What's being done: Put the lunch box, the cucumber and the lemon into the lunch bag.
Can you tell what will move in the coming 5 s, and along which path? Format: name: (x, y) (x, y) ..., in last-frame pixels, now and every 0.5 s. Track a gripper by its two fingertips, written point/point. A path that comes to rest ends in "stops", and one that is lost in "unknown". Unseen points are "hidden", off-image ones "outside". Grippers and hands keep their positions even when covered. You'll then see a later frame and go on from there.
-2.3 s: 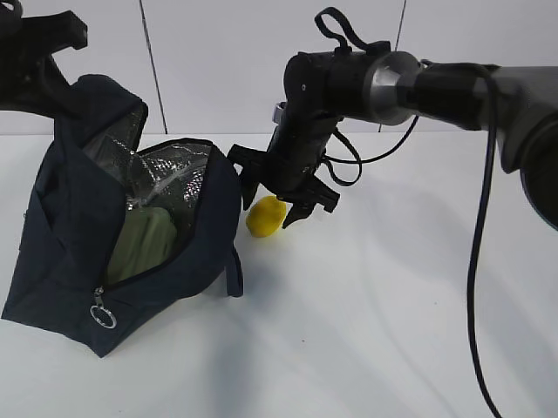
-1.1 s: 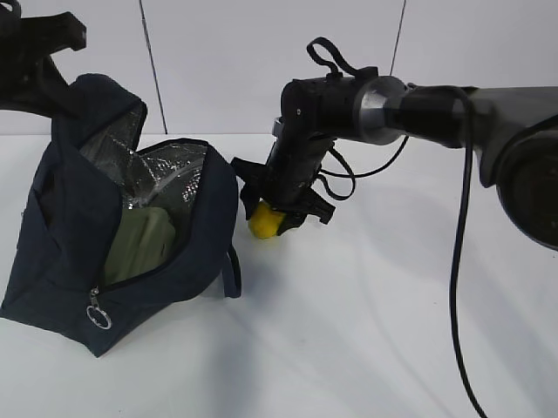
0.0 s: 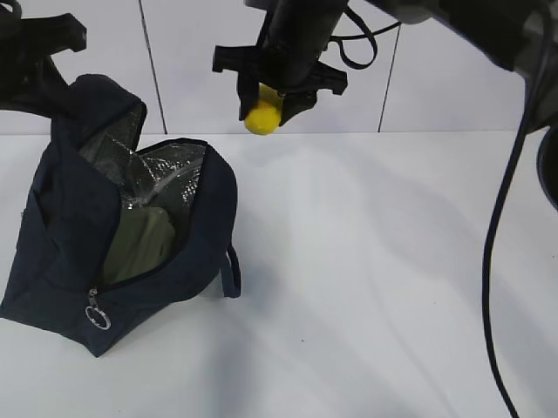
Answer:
yellow lemon: (264, 110) (230, 122) (196, 135) (169, 152) (168, 187) (168, 222) (167, 243) stops
robot's right gripper: (243, 114)/(274, 119) (206, 76)/(241, 90) (167, 105)/(207, 117) (145, 158)/(186, 163) (137, 193)/(178, 197) (129, 193)/(187, 197) (179, 136)/(228, 139) (197, 124)/(247, 130) (254, 178)/(303, 173) (257, 226)/(302, 219) (247, 175)/(282, 183)

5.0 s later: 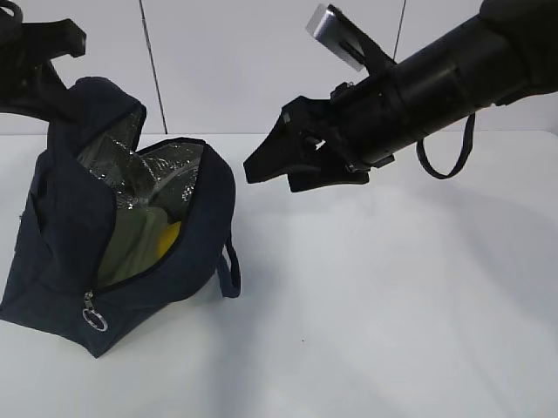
yellow lemon: (167, 243) (169, 244) (170, 244) (171, 245) (172, 245) (172, 248) (167, 251) (167, 253) (199, 246) (262, 237) hidden
navy lunch bag: (120, 223) (121, 223) (121, 224) (121, 224) (121, 224) (119, 224) (116, 225) (120, 225) (161, 220) (242, 220) (274, 209)
green lunch box: (132, 248) (132, 248) (132, 249) (133, 249) (133, 250) (131, 251) (129, 252) (132, 252) (176, 248) (242, 234) hidden
robot's left gripper: (76, 114)/(76, 114) (77, 116)/(77, 116) (83, 116)/(83, 116) (83, 116)/(83, 116) (85, 116)/(85, 116) (86, 116)/(86, 116) (85, 117)/(85, 117) (87, 117)/(87, 117) (131, 116)/(131, 116) (197, 132)/(197, 132) (258, 148)/(258, 148)
robot's right gripper: (247, 179)/(283, 186) (225, 186)/(253, 198) (227, 189)/(245, 202) (222, 190)/(234, 202) (223, 195)/(231, 203) (210, 194)/(219, 203) (202, 194)/(209, 200) (205, 199)/(206, 199) (220, 176)/(220, 177) (289, 161)/(290, 161) (319, 150)/(319, 150)

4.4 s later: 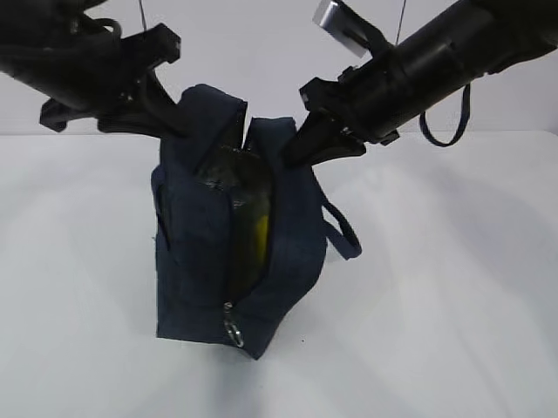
navy lunch bag: (238, 221) (270, 210) (302, 199) (312, 203) (311, 206) (310, 202) (311, 206) stops
robot's left gripper: (187, 129)/(187, 129) (254, 148)/(254, 148) (273, 124)/(273, 124) (286, 133)/(286, 133) (283, 138)/(283, 138) (280, 134)/(280, 134) (270, 133)/(277, 131) (254, 140)/(282, 132) (217, 129)/(246, 121) (187, 142)/(218, 138) (122, 146)/(156, 144)
robot's right gripper: (282, 163)/(283, 163) (316, 154)/(317, 155) (334, 114)/(334, 114) (343, 123)/(344, 123) (342, 124)/(342, 124) (341, 120)/(342, 120) (334, 115)/(348, 117) (334, 118)/(355, 120) (341, 100)/(363, 102) (389, 67)/(417, 69) (440, 94)/(477, 93)

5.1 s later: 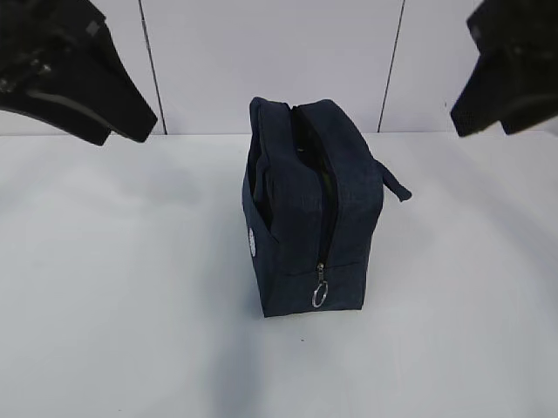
robot's left gripper: (114, 139)/(148, 136) (106, 129)/(140, 125) (107, 127)/(141, 123) (110, 122)/(145, 117) (113, 120)/(148, 114) (117, 112)/(152, 106) (120, 106)/(154, 98) (86, 87)/(121, 77) (75, 81)/(110, 73) (71, 75)/(107, 69) (72, 73)/(105, 68)
robot's right gripper: (456, 125)/(496, 123) (462, 183)/(503, 179) (423, 189)/(462, 184) (356, 202)/(396, 188) (332, 260)/(371, 244) (363, 321)/(399, 306) (374, 327)/(410, 313) (333, 322)/(368, 308) (321, 314)/(356, 300) (313, 300)/(351, 285) (315, 336)/(352, 320)

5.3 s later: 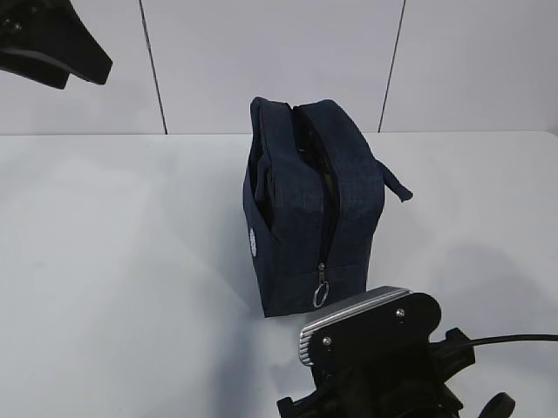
robot's left gripper: (71, 79)/(105, 75) (60, 85)/(95, 85) (66, 92)/(100, 93) stops
robot's right gripper: (317, 329)/(354, 314) (303, 330)/(351, 310) (296, 312)/(343, 298) (289, 314)/(336, 302) (283, 310)/(328, 297) (293, 309)/(337, 298) (295, 303)/(337, 294) (308, 294)/(345, 288) (316, 299)/(329, 296) (322, 299)/(323, 298) (322, 305)/(323, 305)

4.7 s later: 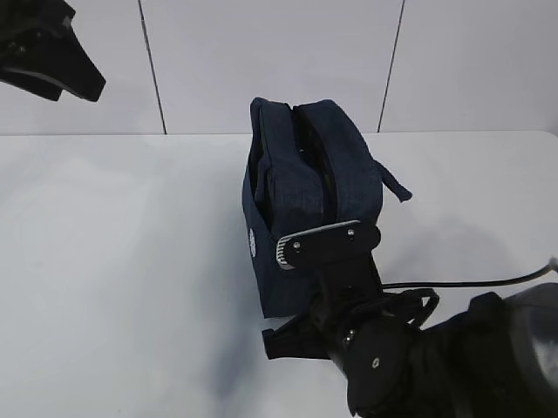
navy lunch bag: (312, 209) (312, 209) (312, 209) (311, 210) (306, 213) (295, 232) (284, 248) (275, 252) (267, 250) (268, 237) (270, 223)
robot's left gripper: (66, 92)/(99, 93) (66, 92)/(98, 93) (66, 92)/(98, 93) (66, 92)/(98, 93) (66, 92)/(98, 93) (65, 93)/(98, 94) (64, 96)/(96, 98) (64, 96)/(95, 99) (63, 97)/(94, 102) (66, 96)/(96, 102) (97, 119)/(122, 127)
robot's right gripper: (320, 302)/(321, 302) (323, 303)/(323, 303) (335, 302)/(336, 301) (343, 301)/(344, 301) (333, 264)/(333, 263) (287, 282)/(287, 282) (272, 260)/(272, 259) (253, 218)/(253, 217) (241, 198)/(241, 197) (238, 162)/(238, 161) (251, 148)/(251, 148)

